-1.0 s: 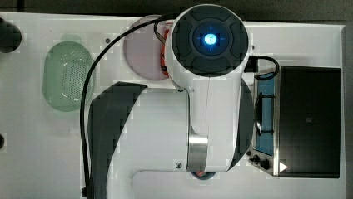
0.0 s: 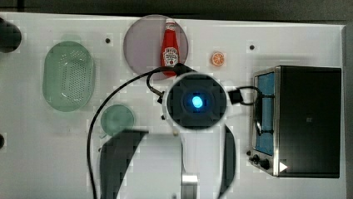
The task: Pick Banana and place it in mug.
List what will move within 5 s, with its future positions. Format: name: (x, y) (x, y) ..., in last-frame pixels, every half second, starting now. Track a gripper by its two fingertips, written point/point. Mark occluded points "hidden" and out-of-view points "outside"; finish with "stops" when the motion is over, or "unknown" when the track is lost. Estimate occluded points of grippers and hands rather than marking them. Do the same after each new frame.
peeled yellow banana: (181, 121) hidden hidden hidden hidden (189, 117) (192, 112) hidden (98, 128) (107, 125) hidden
gripper: (203, 122)/(173, 105) (203, 112)/(176, 110) (195, 107)/(173, 112) (197, 111)/(176, 118) (188, 115)/(178, 118) (196, 117)/(188, 119) (209, 100)/(197, 102) (167, 111)/(153, 112) (112, 128)/(100, 126) (107, 121)/(96, 118) (126, 128)/(105, 121)

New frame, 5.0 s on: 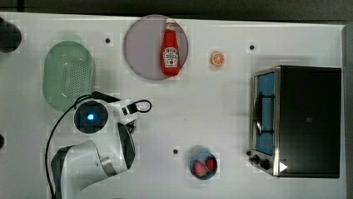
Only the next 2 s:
gripper: (126, 127)/(104, 119) (127, 120)/(101, 110) (155, 113)/(125, 95) (234, 132)/(207, 100) (238, 135)/(213, 104)

